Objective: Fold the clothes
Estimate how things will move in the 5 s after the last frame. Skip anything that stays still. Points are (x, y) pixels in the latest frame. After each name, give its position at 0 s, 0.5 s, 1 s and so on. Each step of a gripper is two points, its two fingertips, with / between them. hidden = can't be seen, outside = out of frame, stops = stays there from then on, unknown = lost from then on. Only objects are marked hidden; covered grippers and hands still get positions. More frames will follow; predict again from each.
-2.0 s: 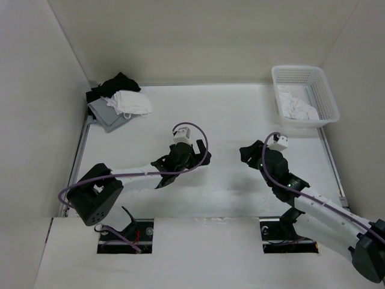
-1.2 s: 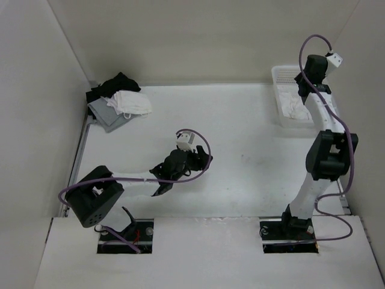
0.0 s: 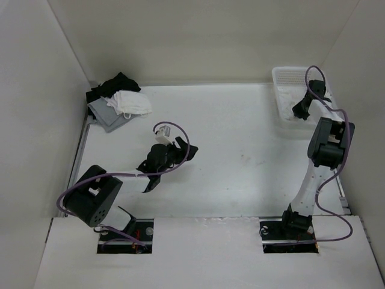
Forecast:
white camisole: (298, 110) (271, 108) (228, 133) (207, 166) (207, 166) (203, 162) (196, 155) (184, 150) (181, 149) (179, 148) (174, 145)
robot's left gripper: (187, 149)/(197, 147) (182, 142)/(192, 140) (157, 130)/(166, 124) (164, 150)/(175, 146) (194, 178)/(207, 182) (202, 176)/(205, 177) (174, 155)/(175, 155) (145, 119)/(146, 118) (149, 115)/(150, 114) (151, 114)/(152, 113) (150, 111)/(151, 110)
robot's right gripper: (297, 114)/(297, 114) (296, 33)/(296, 33) (229, 110)/(229, 110) (212, 117)/(219, 123) (223, 152)/(228, 153) (224, 156)/(226, 156) (231, 153)/(231, 153) (230, 154)/(230, 154) (221, 148)/(229, 150) (219, 144)/(223, 145) (225, 152)/(225, 152)

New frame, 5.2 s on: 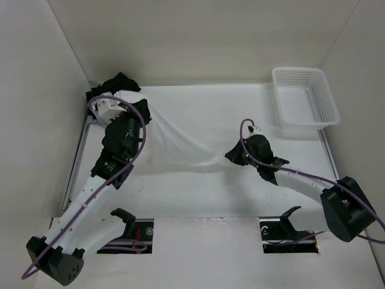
white camisole: (172, 143) (176, 142) (176, 141) (176, 141) (176, 141) (176, 141) (176, 141) (182, 141) (186, 133) (191, 144) (200, 87)
robot's left gripper: (144, 100)/(145, 99) (154, 101)/(161, 97) (157, 137)/(160, 135) (154, 159)/(159, 156) (152, 158)/(157, 155) (153, 160)/(157, 157) (156, 159)/(158, 158) (153, 138)/(154, 137) (123, 101)/(123, 100) (139, 101)/(140, 101) (140, 60)/(141, 60)
robot's right gripper: (226, 154)/(226, 154) (224, 150)/(224, 150) (224, 152)/(224, 152) (224, 152)/(224, 152) (224, 151)/(224, 151) (224, 151)/(224, 151) (224, 151)/(224, 151) (226, 146)/(226, 146) (268, 117)/(268, 117) (241, 108)/(241, 108) (256, 59)/(256, 59)

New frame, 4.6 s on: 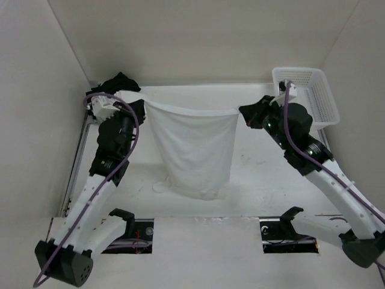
white camisole: (192, 147) (201, 74) (197, 130) (194, 175) (196, 138) (198, 102) (199, 118) (199, 140) (196, 102) (201, 118) (206, 145)
robot's left gripper: (141, 100)/(142, 99) (139, 58)/(140, 57) (155, 134)/(156, 134) (152, 159)/(153, 158) (153, 142)/(154, 141) (147, 76)/(147, 75) (130, 106)/(131, 106) (148, 109)/(149, 109) (140, 67)/(141, 66) (158, 143)/(159, 142) (155, 157)/(156, 157)
robot's right gripper: (241, 106)/(241, 106) (259, 58)/(259, 58) (249, 149)/(249, 149) (240, 181)/(240, 181) (238, 149)/(238, 149) (255, 89)/(255, 89) (268, 131)/(268, 131) (249, 104)/(249, 104) (245, 64)/(245, 64) (238, 151)/(238, 151) (235, 176)/(235, 176)

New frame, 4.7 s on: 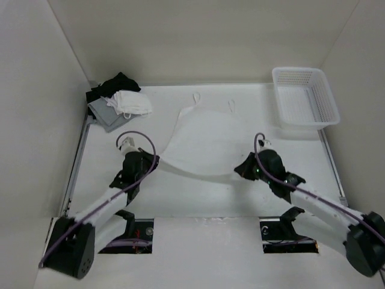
white camisole: (205, 143) (206, 147) (206, 151) (206, 151) (202, 142) (198, 134) (201, 85) (196, 124) (191, 136) (186, 148) (185, 143)
robot's left gripper: (157, 156)/(158, 155) (158, 157)/(159, 156) (173, 136)/(174, 136) (143, 97)/(144, 96) (135, 109)/(136, 108) (154, 103)/(155, 102) (142, 70)/(143, 69) (149, 143)/(150, 142) (148, 160)/(149, 159) (140, 136)/(140, 135) (140, 126)/(143, 121)
robot's right gripper: (235, 168)/(235, 168) (237, 176)/(237, 176) (247, 185)/(247, 185) (252, 126)/(252, 126) (257, 129)/(257, 129) (240, 106)/(240, 106) (245, 69)/(245, 69) (232, 153)/(232, 153) (230, 176)/(230, 176) (226, 135)/(226, 135) (218, 118)/(223, 121)

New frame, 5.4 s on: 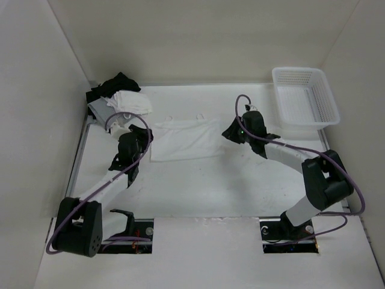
white camisole: (186, 140) (186, 140) (186, 140) (184, 151) (184, 166) (191, 175) (195, 161) (197, 165) (195, 167) (197, 167) (200, 167)
robot's left gripper: (144, 135)/(149, 130) (147, 160)/(154, 155) (149, 160)/(152, 157) (151, 156)/(151, 155) (138, 148)/(139, 148) (148, 154)/(149, 153) (156, 137)/(157, 136) (148, 159)/(149, 158) (152, 166)/(153, 164) (168, 159)/(171, 157) (165, 153)/(167, 151)
robot's right gripper: (223, 134)/(225, 134) (222, 151)/(228, 153) (222, 150)/(226, 152) (225, 154)/(225, 154) (237, 168)/(237, 168) (236, 158)/(236, 158) (234, 140)/(234, 140) (235, 172)/(235, 172) (231, 177)/(239, 181) (229, 169)/(233, 170) (234, 168)/(234, 168)

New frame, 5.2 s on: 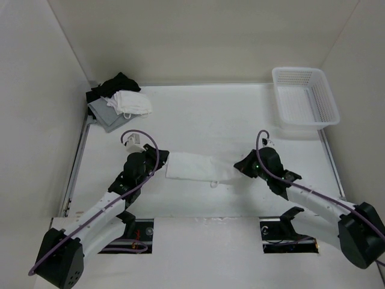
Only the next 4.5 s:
white camisole: (201, 167) (187, 164) stops
robot's left gripper: (164, 153)/(167, 151) (159, 149)/(162, 147) (150, 148)/(154, 145) (167, 157)/(176, 154) (170, 161)/(176, 158) (160, 164)/(163, 162) (174, 155)/(176, 154) (170, 153)/(173, 150) (153, 149)/(169, 142) (130, 162)/(147, 149)
robot's right gripper: (234, 165)/(234, 165) (193, 151)/(193, 151) (170, 163)/(177, 162) (212, 169)/(212, 169) (192, 159)/(192, 159) (192, 158)/(192, 158) (193, 161)/(193, 161) (196, 169)/(198, 170) (202, 155)/(213, 156) (239, 152)/(254, 158)

